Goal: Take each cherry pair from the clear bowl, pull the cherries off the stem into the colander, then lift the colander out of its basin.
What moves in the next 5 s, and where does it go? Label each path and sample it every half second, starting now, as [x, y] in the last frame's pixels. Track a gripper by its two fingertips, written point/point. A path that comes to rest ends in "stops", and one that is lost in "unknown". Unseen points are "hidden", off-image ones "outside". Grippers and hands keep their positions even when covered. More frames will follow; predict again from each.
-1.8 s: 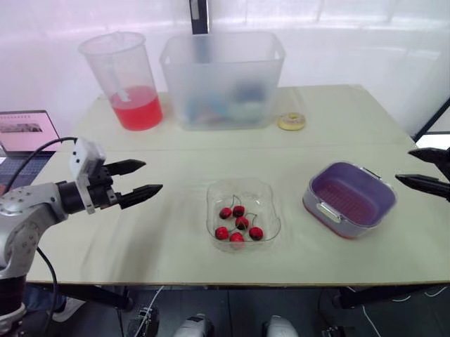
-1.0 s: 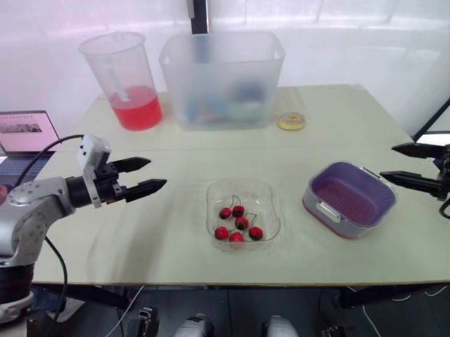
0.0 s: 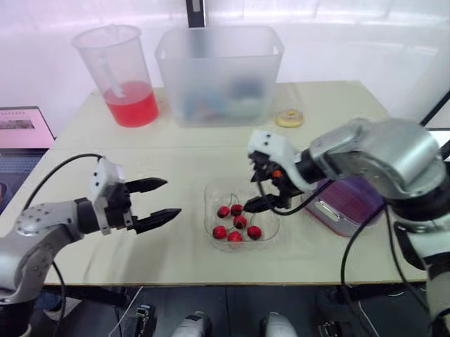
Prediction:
red cherry: [237, 211] [237, 211] [236, 210] [236, 207] [234, 208] [233, 209] [238, 205] [242, 172] stops
red cherry: [224, 213] [223, 213] [223, 214] [223, 211] [220, 211] [219, 211] [228, 206] [228, 177] [231, 182] [231, 179] [230, 178]
red cherry: [235, 239] [236, 239] [239, 240] [245, 242] [247, 243] [247, 243] [250, 243] stops
red cherry: [220, 232] [221, 234] [223, 235] [230, 236] [232, 239] stops
red cherry pair with stem: [247, 225] [248, 226] [251, 226] [258, 227] [259, 227] stops
green forked cherry stem: [233, 199] [233, 200] [232, 200] [232, 197] [231, 197] [231, 198] [236, 193] [239, 163] [241, 165] [241, 163] [239, 161]
green forked cherry stem: [236, 228] [237, 229] [239, 229] [247, 231] [248, 232] stops
left gripper: [168, 182]/[181, 210] [171, 181]/[185, 210] [173, 180]/[187, 209] [171, 180]/[185, 208] [171, 177]/[185, 204] [173, 176]/[187, 204] [173, 173]/[186, 201] [169, 142]/[188, 162] [207, 128]/[223, 144] [232, 137]/[250, 151] [239, 145]/[255, 157]
right gripper: [250, 180]/[243, 209] [243, 191]/[235, 211] [237, 199]/[230, 213] [237, 201]/[231, 212] [236, 202]/[229, 212] [235, 204]/[230, 213] [241, 200]/[236, 209] [244, 165]/[240, 176] stops

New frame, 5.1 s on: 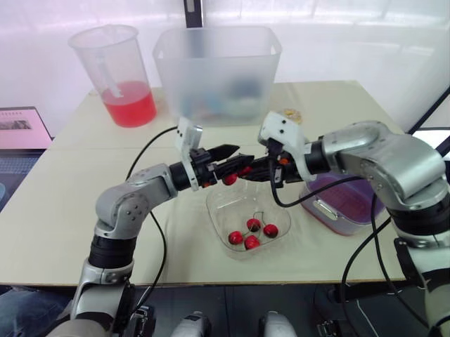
red cherry: [244, 170] [240, 171] [237, 172] [230, 174] [230, 174] [231, 176] [231, 176] [244, 201] [284, 192] [330, 172] [322, 199]
red cherry: [229, 178] [226, 177] [222, 177] [214, 178] [213, 180] [213, 181] [214, 182] [214, 184] [213, 184] [211, 181] [206, 177]
green forked cherry stem: [239, 161] [236, 161] [234, 161] [228, 162] [228, 164] [229, 164] [229, 164] [229, 169] [229, 170] [226, 168] [221, 165]
left gripper: [240, 147]/[255, 157] [241, 147]/[251, 154] [242, 148]/[248, 151] [238, 148]/[242, 151] [239, 149]/[243, 152] [240, 150]/[244, 152] [240, 151]/[245, 154] [243, 153]/[247, 156] [244, 153]/[248, 156] [240, 150]/[244, 152] [234, 146]/[238, 148]
right gripper: [246, 164]/[240, 176] [250, 164]/[243, 184] [254, 164]/[247, 191] [247, 160]/[241, 185] [231, 165]/[222, 180] [229, 171]/[221, 180] [230, 172]/[223, 180] [244, 195]/[236, 206] [284, 186]/[277, 196] [336, 158]/[328, 170] [342, 160]/[331, 181]

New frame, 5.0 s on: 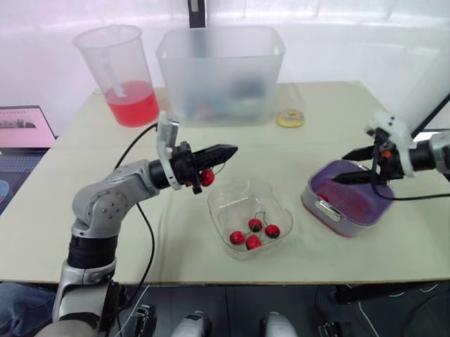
red cherry: [206, 177] [209, 168] [213, 168] [217, 175] [221, 182] [235, 193] [333, 173] [329, 184] [328, 188] stops
green forked cherry stem: [221, 164] [223, 152] [226, 151] [227, 154] [227, 157] [228, 156] [211, 158] [203, 161] [149, 186] [121, 207] [118, 214]
left gripper: [233, 146]/[238, 148] [236, 134]/[240, 136] [240, 132]/[244, 134] [241, 135]/[245, 137] [242, 138]/[246, 140] [242, 136]/[246, 138] [224, 137]/[228, 139] [214, 141]/[218, 143] [160, 168]/[163, 170] [130, 190]/[133, 191] [99, 170]/[105, 170]
right gripper: [342, 158]/[330, 180] [259, 148]/[253, 165] [216, 163]/[207, 176] [217, 170]/[209, 181] [218, 177]/[211, 187] [232, 189]/[225, 199] [331, 169]/[323, 179] [344, 160]/[332, 179] [299, 147]/[302, 175] [282, 154]/[293, 185] [284, 162]/[293, 193]

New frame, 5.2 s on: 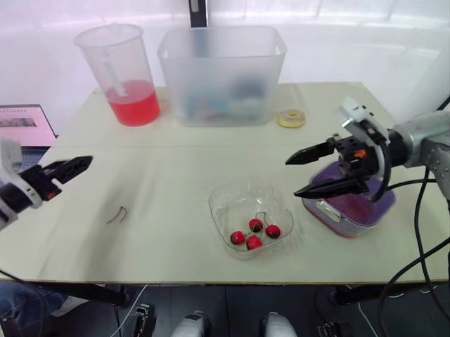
red cherry: [254, 243] [252, 243] [252, 243] [252, 242] [249, 239] [247, 236] [245, 236] [242, 236] stops
red cherry: [238, 238] [236, 238] [236, 238] [235, 238] [233, 239] [230, 240] [228, 241] [226, 240] stops
green forked cherry stem: [254, 232] [252, 232] [252, 232] [250, 231] [245, 229] [240, 227] [237, 227] [235, 227] stops
left gripper: [86, 157]/[93, 157] [157, 171]/[169, 199] [177, 192]/[185, 224] [176, 190]/[188, 221] [177, 187]/[190, 217] [178, 183]/[192, 212] [179, 182]/[194, 211] [182, 181]/[196, 211] stops
right gripper: [285, 164]/[293, 194] [279, 179]/[285, 213] [267, 190]/[271, 222] [261, 199]/[267, 223] [252, 210]/[261, 224] [243, 220]/[254, 226] [240, 226]/[254, 229] [242, 229]/[259, 233] [243, 232]/[264, 237] [242, 233]/[255, 240] [241, 234]/[246, 244]

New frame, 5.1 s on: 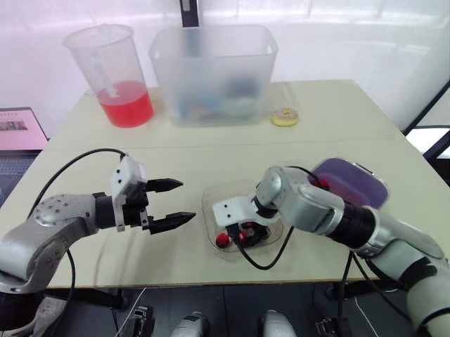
red cherry: [241, 237] [236, 208] [232, 179] [226, 151] [221, 149] [217, 147] [216, 146] [220, 148] [224, 149] [227, 150] [232, 161]
red cherry: [223, 241] [219, 214] [215, 187] [206, 159] [204, 159] [202, 159] [202, 159] [204, 161] [207, 163] [210, 164] [212, 161]
green forked cherry stem: [233, 227] [229, 198] [224, 169] [219, 140] [215, 139] [212, 138] [211, 137] [214, 137] [217, 138] [220, 138] [222, 138]
left gripper: [184, 184]/[196, 213] [179, 161]/[193, 184] [174, 138]/[189, 154] [173, 117]/[189, 126] [189, 119]/[200, 126] [205, 121]/[212, 125] [217, 122]/[221, 124] [221, 122]/[226, 124] [226, 122]/[230, 124] [229, 123]/[233, 125] [232, 121]/[236, 123]
right gripper: [240, 234]/[244, 244] [235, 203]/[236, 214] [230, 173]/[227, 184] [224, 144]/[218, 154] [219, 142]/[215, 153] [214, 140]/[212, 151] [214, 139]/[213, 151] [222, 139]/[219, 154] [230, 139]/[225, 157] [228, 142]/[220, 156] [230, 155]/[221, 166]

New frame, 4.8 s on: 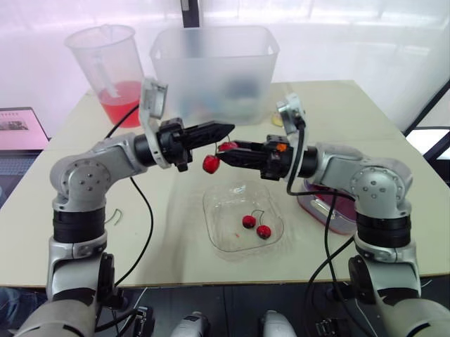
red cherry: [228, 150] [237, 174] [298, 159] [330, 196] [333, 203] [339, 206] [336, 203] hidden [336, 203] stops
red cherry: [211, 164] [214, 158] [212, 158] [208, 163] [214, 154] [222, 155] [221, 160] [226, 192] [323, 154] [333, 173] [335, 191]
green forked cherry stem: [221, 139] [224, 137] [222, 138] [218, 143] [221, 132] [231, 136] [232, 138] [218, 136] [171, 139] [154, 159] [138, 186]
left gripper: [231, 124]/[235, 126] [234, 117]/[238, 120] [231, 119]/[235, 121] [226, 126]/[230, 128] [228, 112]/[233, 113] [240, 116]/[244, 118] [242, 120]/[247, 122] [227, 110]/[231, 112] [178, 116]/[182, 118] [161, 137]/[165, 139] [145, 166]/[149, 168]
right gripper: [225, 143]/[215, 154] [235, 169]/[227, 178] [296, 154]/[288, 163] [334, 173]/[325, 191] [284, 145]/[278, 165] [223, 143]/[217, 158] [217, 152]/[211, 159] [224, 185]/[218, 193] [321, 149]/[315, 157] [328, 149]/[323, 165] [302, 147]/[304, 172]

